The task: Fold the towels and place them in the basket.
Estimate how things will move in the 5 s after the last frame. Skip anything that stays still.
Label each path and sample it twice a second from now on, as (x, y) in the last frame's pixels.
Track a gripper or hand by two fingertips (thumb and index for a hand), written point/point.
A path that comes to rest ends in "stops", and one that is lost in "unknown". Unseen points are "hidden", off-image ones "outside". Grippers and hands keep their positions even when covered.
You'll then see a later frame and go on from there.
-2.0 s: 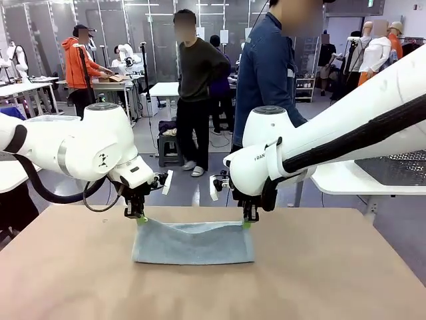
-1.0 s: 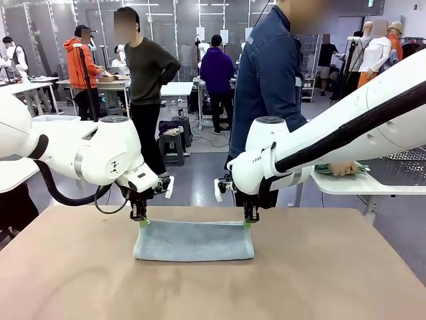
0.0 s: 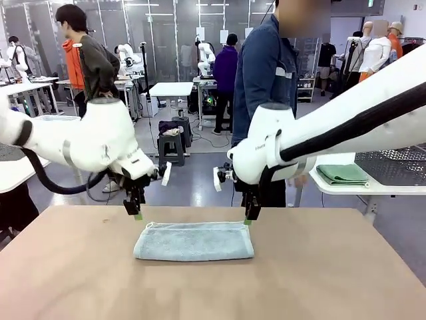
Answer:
hand on the left: (306, 180)/(302, 187) (284, 181)/(277, 188) (300, 188)/(294, 195) (291, 179)/(285, 186) (282, 171)/(276, 178) (279, 160)/(275, 166) (300, 138)/(300, 143) (321, 116)/(326, 120) outside outside outside
hand on the right: outside outside outside outside outside (325, 114)/(331, 117) (325, 95)/(330, 95) (325, 77)/(329, 72) outside outside outside
robot's left gripper: (139, 219)/(143, 204) (111, 184)/(117, 168) (98, 192)/(105, 175) (97, 187)/(104, 170) (92, 194)/(98, 180) stops
robot's right gripper: (245, 207)/(247, 223) (256, 186)/(253, 204) (277, 205)/(259, 207) (280, 215)/(261, 203) (278, 200)/(260, 188) (279, 202)/(261, 191) (273, 207)/(254, 197) (261, 224)/(240, 215) (260, 239)/(238, 232) (262, 239)/(240, 235) (256, 239)/(235, 235)

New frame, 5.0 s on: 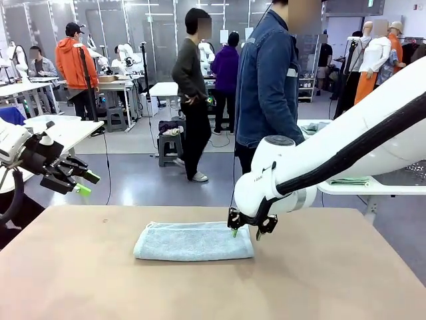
light blue towel: (194, 241) (194, 241) (194, 241) (194, 241) (199, 242) (212, 243) (225, 244) (228, 242) (216, 241) (209, 241) (207, 242)
hand on the left: outside (350, 105)/(357, 109) outside outside (312, 141)/(314, 148) (317, 138)/(316, 146) (324, 136)/(322, 143) (336, 134)/(338, 141) outside outside outside
robot's right gripper: (256, 239)/(235, 235) (253, 238)/(237, 235) (252, 240)/(242, 238) (252, 242)/(242, 241) (248, 241)/(245, 241) (254, 241)/(253, 241) (280, 235)/(279, 235) (268, 216)/(266, 216) (228, 206)/(227, 206) (210, 213)/(208, 212) (202, 218)/(200, 217)

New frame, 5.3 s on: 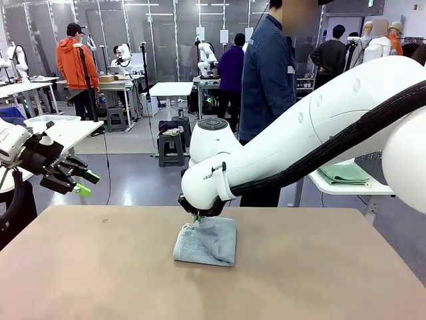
hand on the right: outside outside outside (315, 121)/(324, 120) outside outside outside outside outside outside (303, 130)/(310, 133)
robot's right gripper: (198, 220)/(195, 220) (203, 221)/(187, 216) (209, 214)/(185, 206) (235, 229)/(208, 222) (244, 228)/(218, 220) (244, 228)/(218, 220) (244, 228)/(218, 220) (244, 228)/(218, 220) (249, 233)/(224, 224) (247, 241)/(222, 232) (242, 242)/(218, 233)

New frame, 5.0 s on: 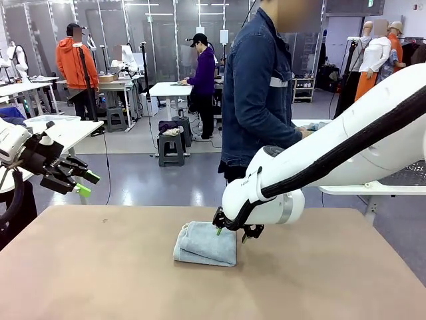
light blue towel: (206, 243) (206, 243) (206, 243) (206, 243) (211, 243) (260, 239) (313, 235) (330, 235) stops
hand on the left: (311, 132)/(315, 137) outside outside outside outside outside (296, 174)/(290, 181) (288, 186)/(280, 193) (282, 185)/(275, 191) (274, 172)/(268, 177) (270, 164)/(264, 169)
hand on the right: (303, 130)/(310, 133) (300, 135)/(306, 138) (299, 136)/(305, 139) (300, 132)/(307, 135) (303, 132)/(310, 134) (303, 133)/(310, 134) (301, 132)/(308, 134) (297, 126)/(304, 128) (297, 120)/(302, 121) (303, 121)/(310, 120) (307, 127)/(315, 125)
robot's right gripper: (242, 242)/(218, 233) (240, 244)/(217, 235) (233, 243)/(222, 239) (227, 242)/(227, 242) (230, 241)/(228, 241) (276, 233)/(274, 233) (337, 227)/(336, 227) (349, 230)/(339, 228) (358, 222)/(337, 219) (363, 200)/(336, 195) (350, 175)/(311, 168)

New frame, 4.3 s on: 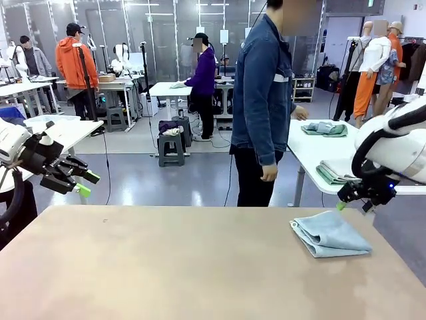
green towel: (326, 130) (326, 130) (322, 123) (313, 106) (299, 117) (285, 130) (231, 145) (206, 165) (191, 161) (186, 251) (186, 261)
hand on the left: (276, 175)/(270, 181) (272, 167)/(266, 172) (274, 160)/(268, 165) (284, 154)/(278, 159) (299, 113)/(296, 121) (282, 107)/(280, 115) (229, 117)/(227, 127) (189, 134)/(190, 143) (155, 98)/(153, 105) (162, 201)/(161, 211) (164, 213)/(163, 221)
hand on the right: (302, 118)/(308, 119) (306, 125)/(313, 123) (309, 117)/(316, 114) (310, 88)/(316, 85) (304, 92)/(311, 90) (282, 102)/(288, 107) (234, 115)/(234, 123) (220, 140)/(218, 148) (238, 109)/(233, 116) (234, 207)/(231, 216) (232, 215)/(234, 224)
robot's right gripper: (365, 211)/(340, 208) (357, 179)/(323, 172) (341, 189)/(300, 183) stops

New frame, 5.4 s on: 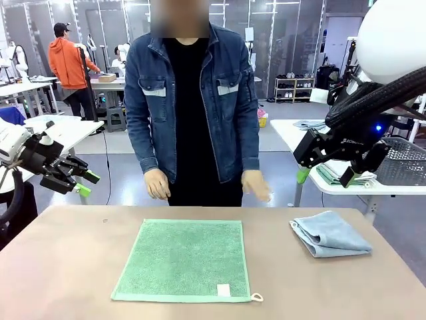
hand on the left: (169, 194)/(165, 199) (150, 197)/(148, 203) (189, 193)/(185, 199) (234, 183)/(228, 190) (286, 157)/(280, 164) outside outside (319, 113)/(318, 122) (327, 127)/(326, 135) (335, 128)/(335, 136) (344, 129)/(343, 136)
hand on the right: (248, 193)/(265, 201) (262, 166)/(268, 170) (276, 147)/(282, 150) (291, 129)/(297, 132) (303, 122)/(310, 125) (300, 124)/(306, 125) outside (309, 93)/(317, 92) (313, 97)/(321, 97) outside outside
robot's left gripper: (89, 194)/(98, 182) (90, 182)/(99, 169) (125, 184)/(132, 169) (124, 202)/(132, 186) (123, 202)/(131, 187) (120, 205)/(128, 189) (102, 239)/(112, 219) (86, 279)/(96, 257) (87, 295)/(98, 272) (87, 293)/(98, 270) (104, 302)/(114, 277)
robot's right gripper: (342, 186)/(301, 180) (324, 169)/(291, 178) (257, 163)/(251, 186) (245, 172)/(255, 196) (245, 173)/(254, 196) (244, 182)/(252, 207) (244, 223)/(246, 251) (251, 249)/(248, 279) (248, 261)/(244, 291) (249, 258)/(245, 288) (248, 269)/(248, 302)

